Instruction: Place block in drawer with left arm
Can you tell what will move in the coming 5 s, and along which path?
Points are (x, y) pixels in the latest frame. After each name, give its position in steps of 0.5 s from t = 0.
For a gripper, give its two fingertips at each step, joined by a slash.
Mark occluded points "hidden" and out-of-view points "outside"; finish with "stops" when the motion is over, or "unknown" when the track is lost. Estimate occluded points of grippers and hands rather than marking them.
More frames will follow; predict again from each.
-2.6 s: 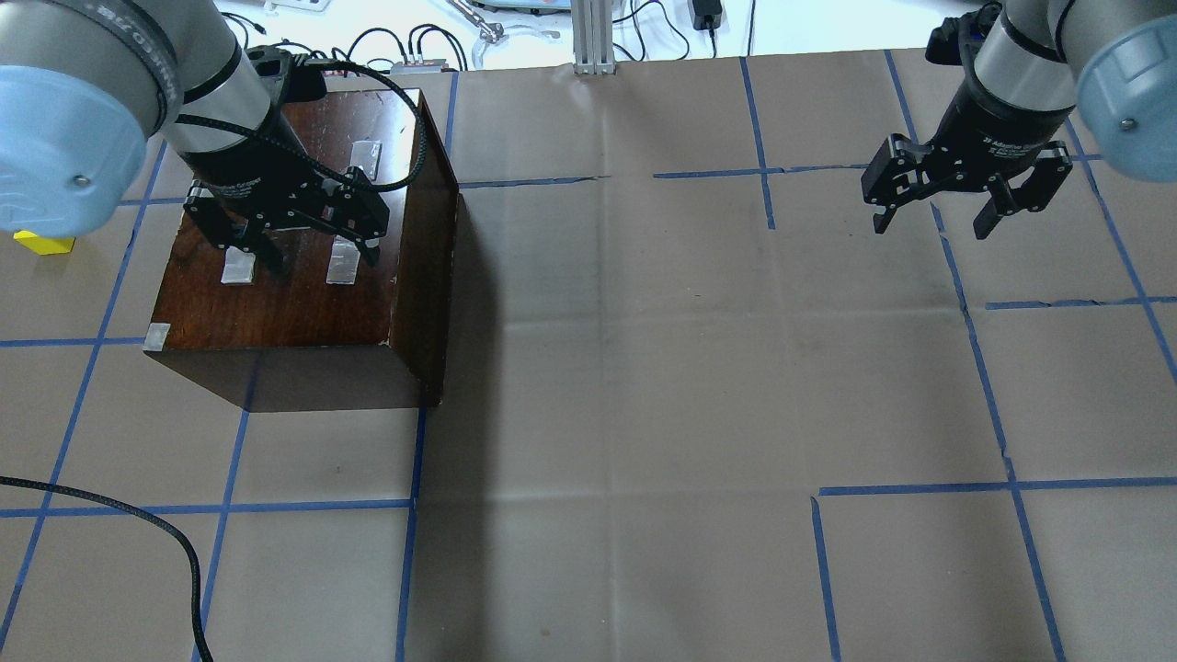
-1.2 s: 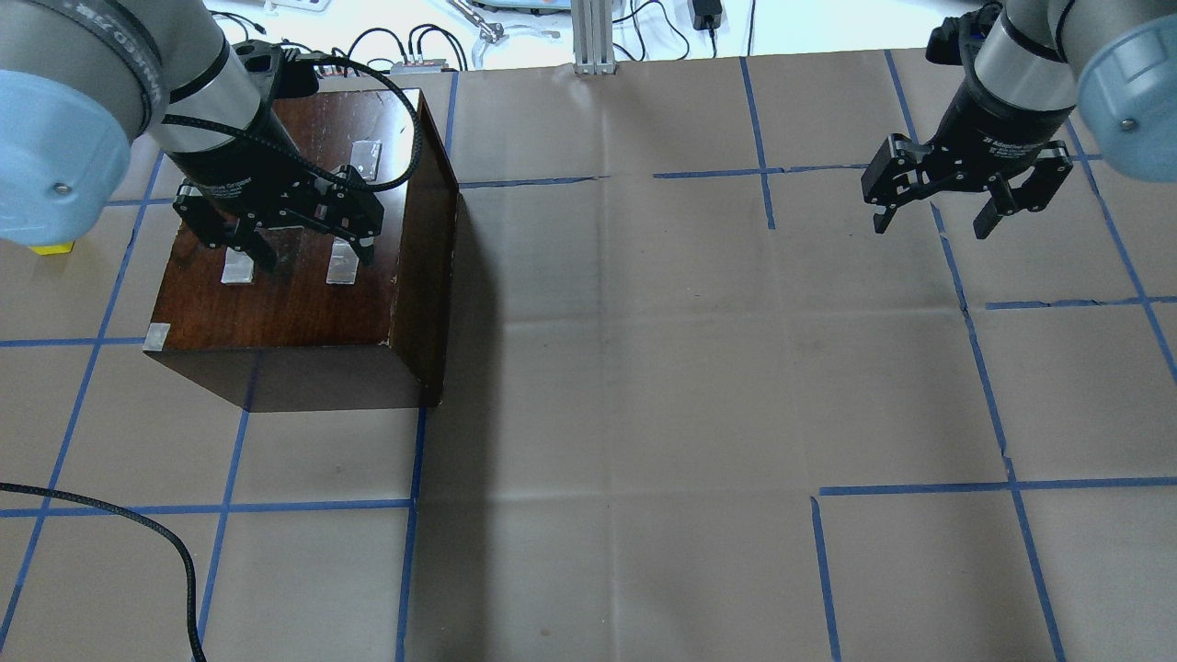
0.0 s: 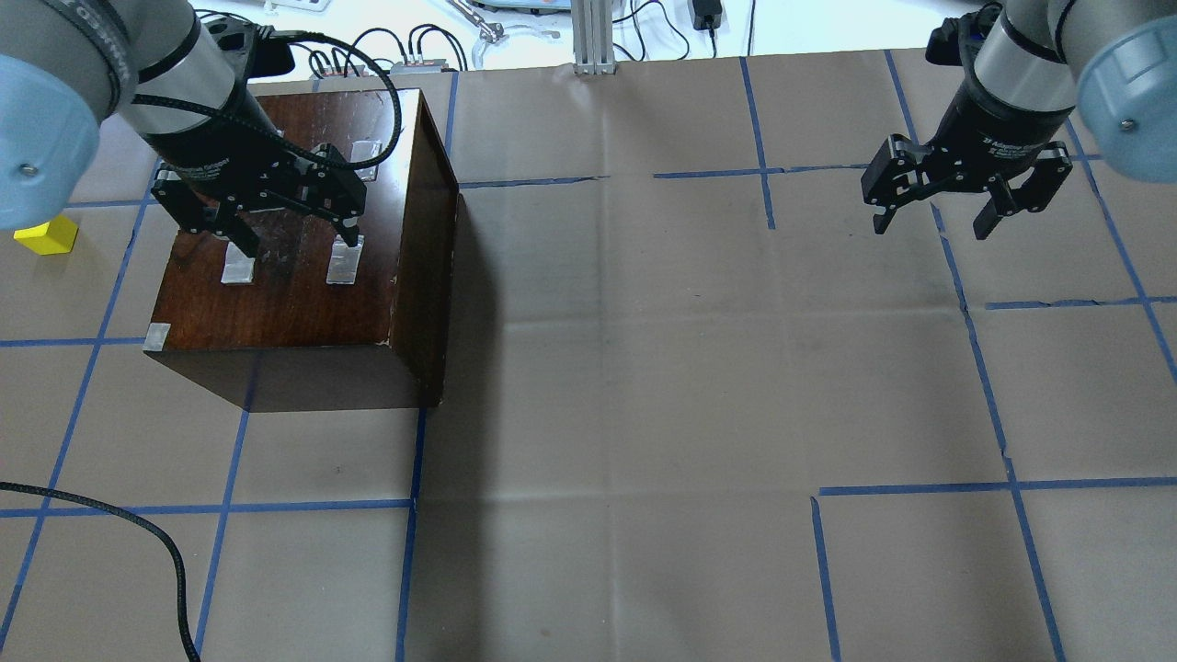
robot's left gripper: (258, 250)/(350, 240) (183, 247)/(275, 228) (86, 256)/(174, 233) (49, 244)/(125, 226) (102, 238)/(158, 220) (132, 240)/(180, 221) (139, 257)/(185, 237) (148, 258)/(191, 236) (154, 263)/(196, 241) (160, 272)/(202, 250) (151, 281)/(195, 262)

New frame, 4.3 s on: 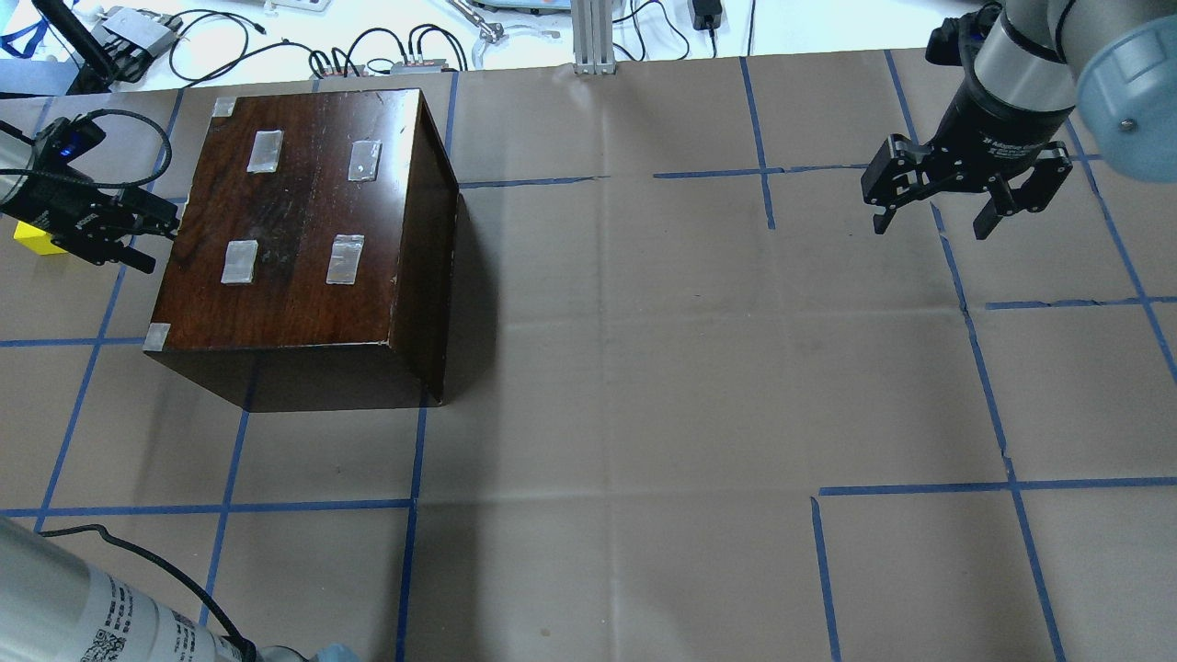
wooden drawer: hidden hidden (263, 241) (236, 244) (209, 247) (194, 250) (184, 251) (169, 256) stops
robot's left gripper: (158, 269)/(200, 247) (159, 276)/(201, 255) (135, 285)/(182, 268) (92, 294)/(143, 276) (58, 302)/(111, 284) (38, 299)/(93, 283) (22, 306)/(79, 291) (3, 308)/(61, 294) outside/(46, 287) outside/(19, 254) outside/(26, 232)

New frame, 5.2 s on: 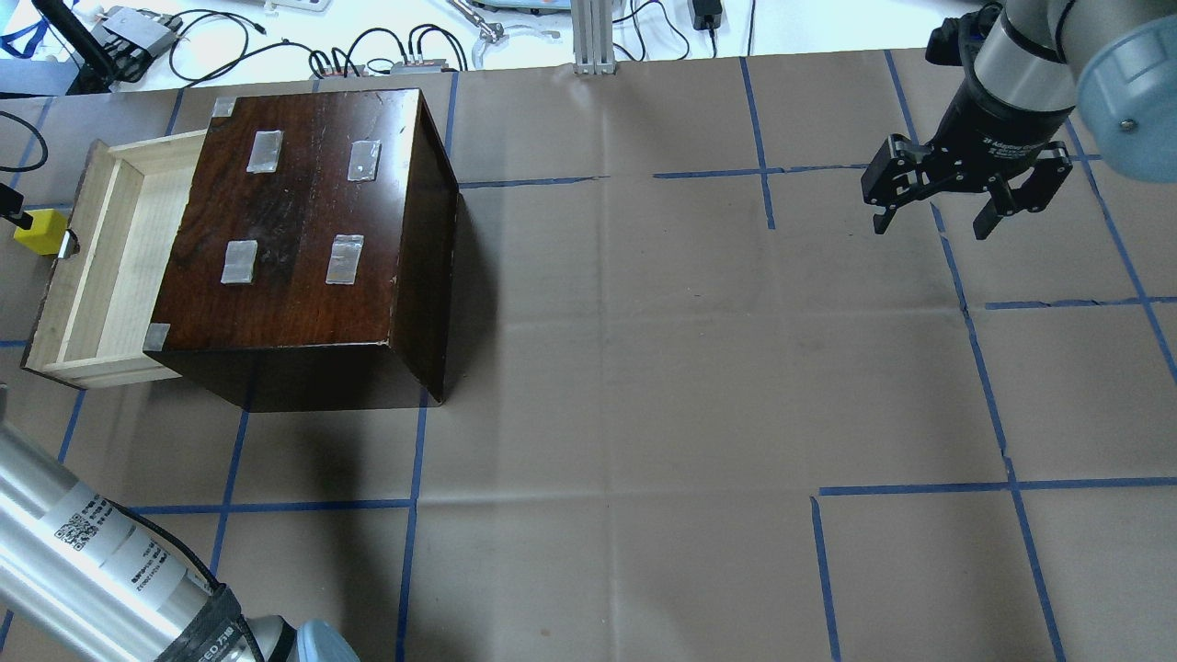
yellow block: (42, 232) (42, 232) (42, 232) (34, 231) (18, 223) (27, 238) (90, 259) (123, 271) (134, 268) stops
robot's left gripper: outside/(30, 226) (1, 229)/(56, 227) (22, 237)/(75, 235) (38, 241)/(69, 239) outside/(6, 211) outside/(19, 231) (96, 272)/(133, 267) (128, 284)/(163, 279) (139, 279)/(173, 274) (144, 273)/(178, 269) (137, 270)/(178, 265)

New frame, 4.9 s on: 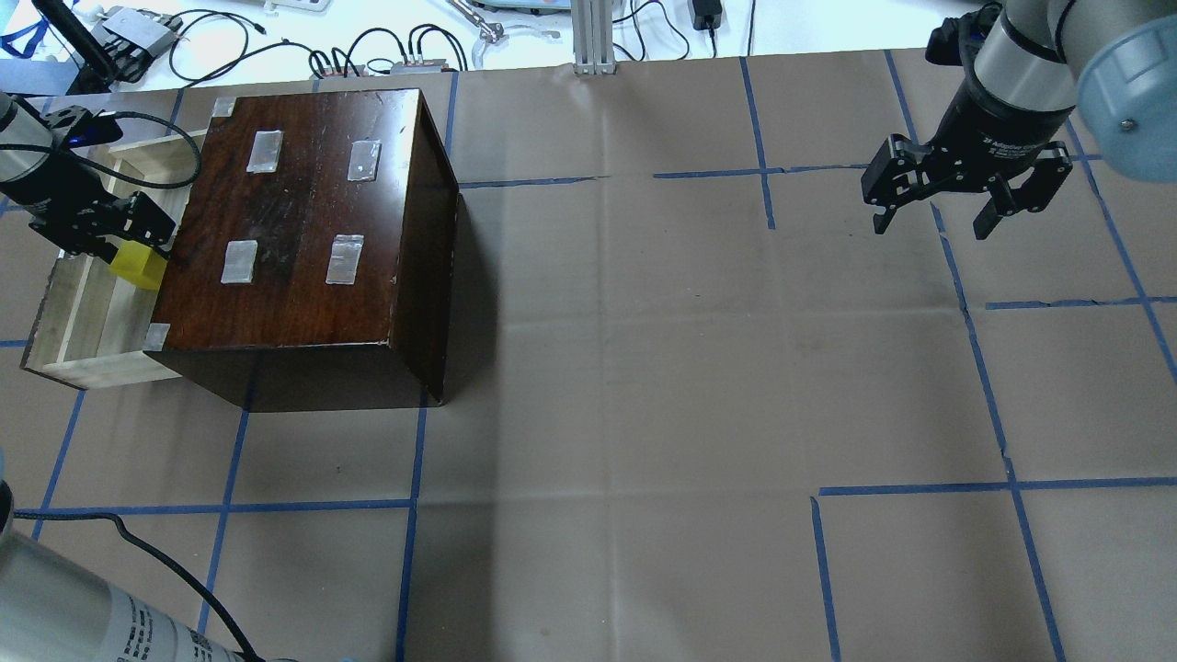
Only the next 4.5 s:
robot's left gripper: (141, 271)/(177, 267) (121, 260)/(172, 254) (76, 233)/(142, 227) (112, 205)/(191, 198) (219, 229)/(307, 221) (273, 254)/(362, 253) (283, 274)/(372, 271) stops

